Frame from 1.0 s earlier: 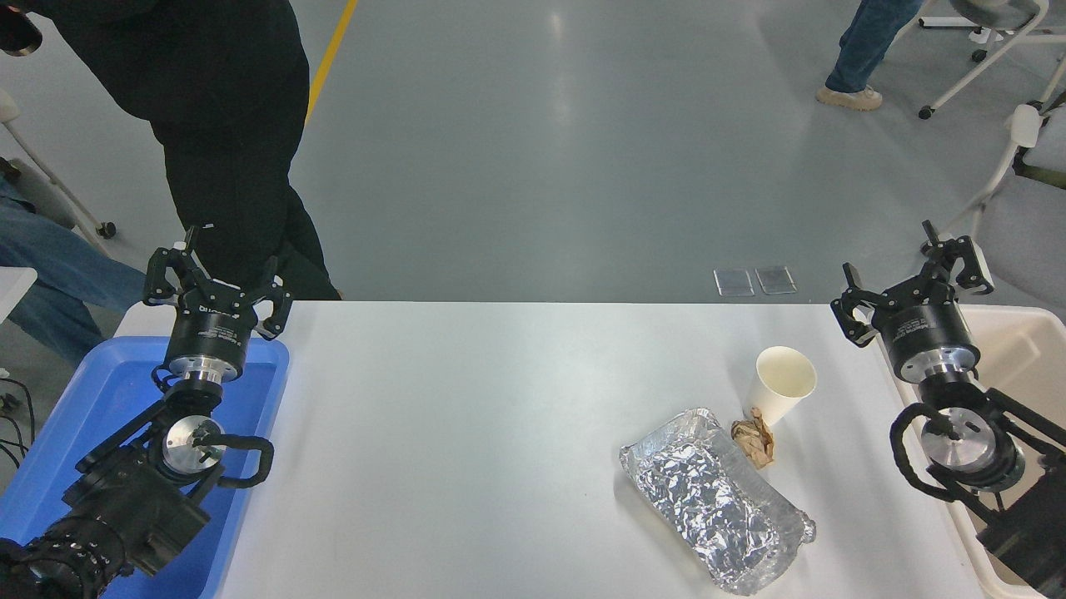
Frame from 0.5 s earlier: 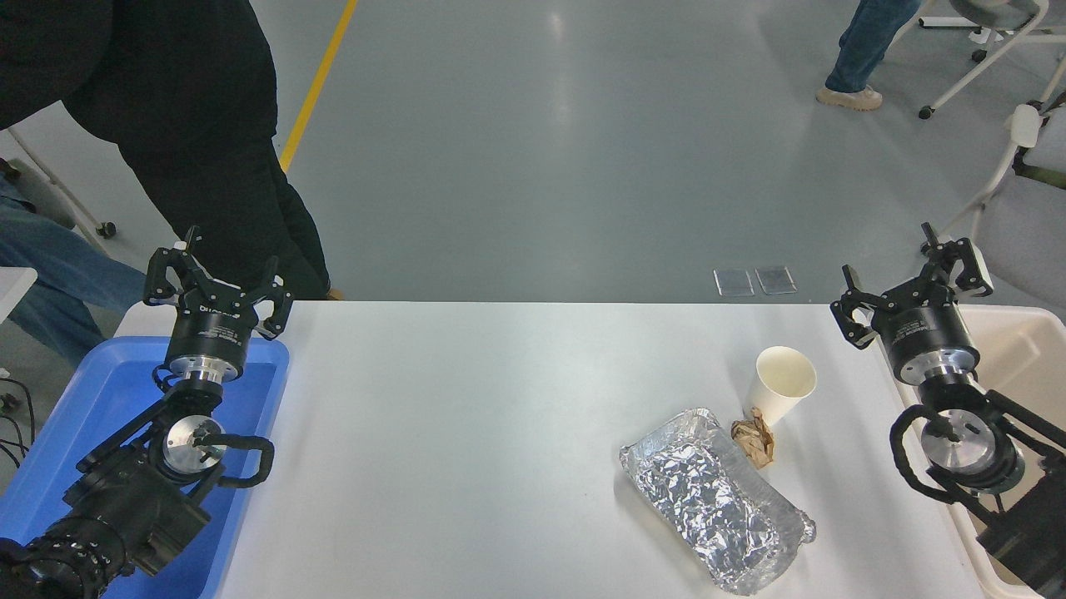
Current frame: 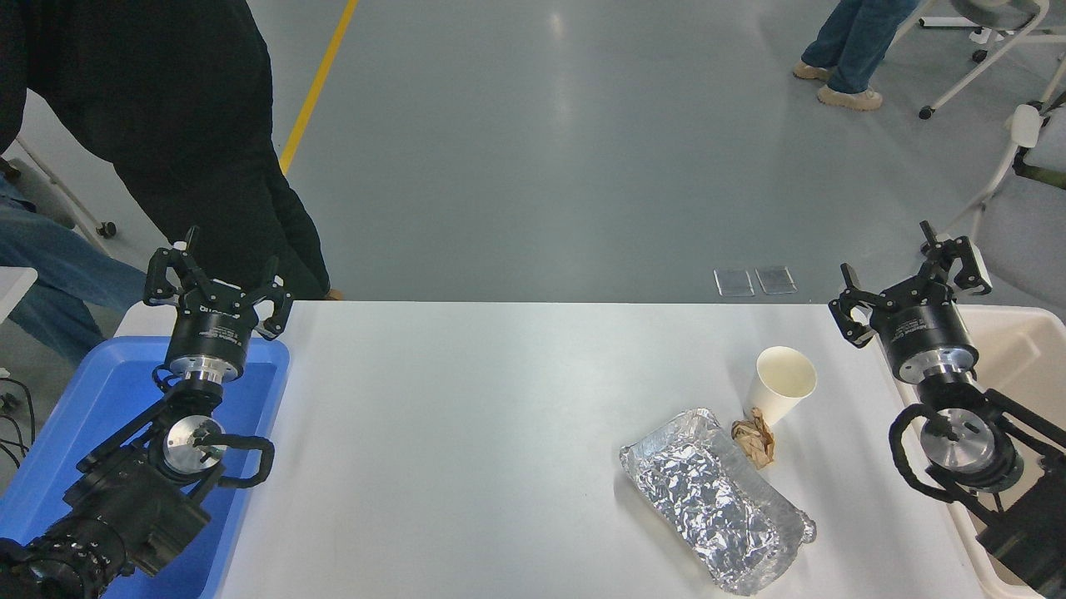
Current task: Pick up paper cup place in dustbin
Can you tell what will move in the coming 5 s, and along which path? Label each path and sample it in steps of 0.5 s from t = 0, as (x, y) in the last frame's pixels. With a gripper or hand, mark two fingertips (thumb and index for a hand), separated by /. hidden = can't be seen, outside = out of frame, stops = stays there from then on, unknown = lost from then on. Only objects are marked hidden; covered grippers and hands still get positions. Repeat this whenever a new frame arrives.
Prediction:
right gripper: (844, 266)/(924, 223) (858, 266)/(938, 223) (888, 243)/(966, 193) (876, 254)/(906, 178) (904, 228)/(913, 208) (862, 278)/(859, 257) (810, 336)/(804, 315) (787, 369)/(782, 349) (789, 373)/(784, 355) (789, 381)/(785, 365) (790, 387)/(786, 375)
human hand: outside outside outside (53, 82)/(67, 102) (143, 111)/(140, 125) (237, 93)/(227, 100) (194, 67)/(195, 86) (99, 51)/(114, 67) (234, 81)/(230, 99) (67, 30)/(82, 40) (81, 19)/(87, 36)

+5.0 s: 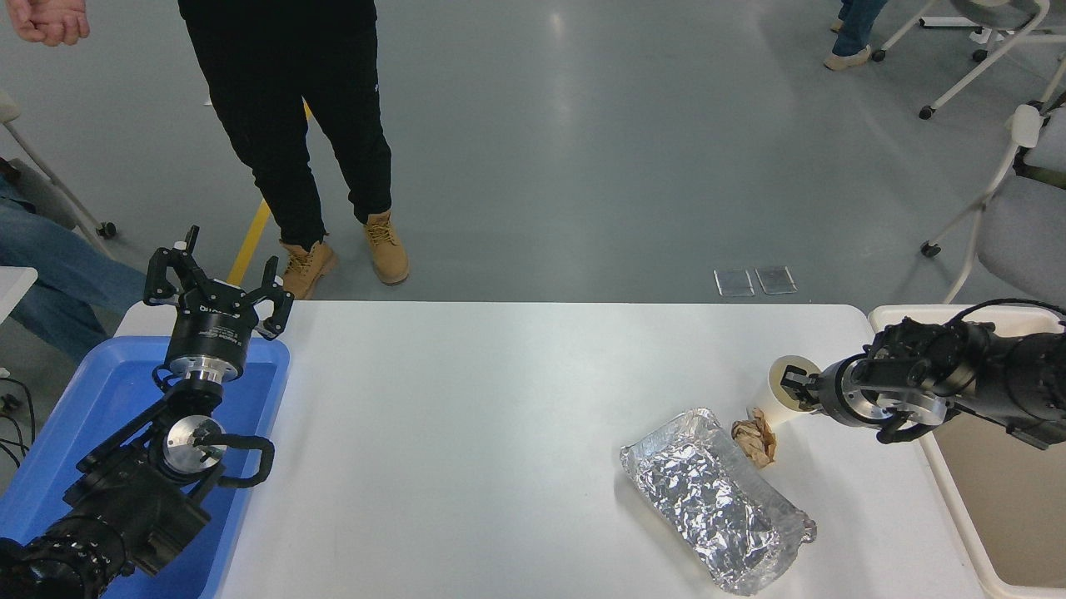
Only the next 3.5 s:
white paper cup: (786, 391) (790, 335) (814, 239) (859, 160) (964, 185) (1045, 312) (1046, 399) hidden
right gripper: (789, 388)/(786, 376) (797, 339)/(792, 322) (831, 249)/(829, 222) (883, 174)/(889, 139) (973, 204)/(975, 173) (1039, 383)/(1054, 321) (1031, 430)/(1042, 389) (1011, 444)/(1022, 403)
human hand: (78, 18)/(85, 35) (196, 65)/(194, 79) (222, 80)/(231, 95) (201, 80)/(201, 99) (85, 23)/(105, 37) (96, 24)/(121, 34) (165, 53)/(166, 77) (234, 79)/(222, 89)

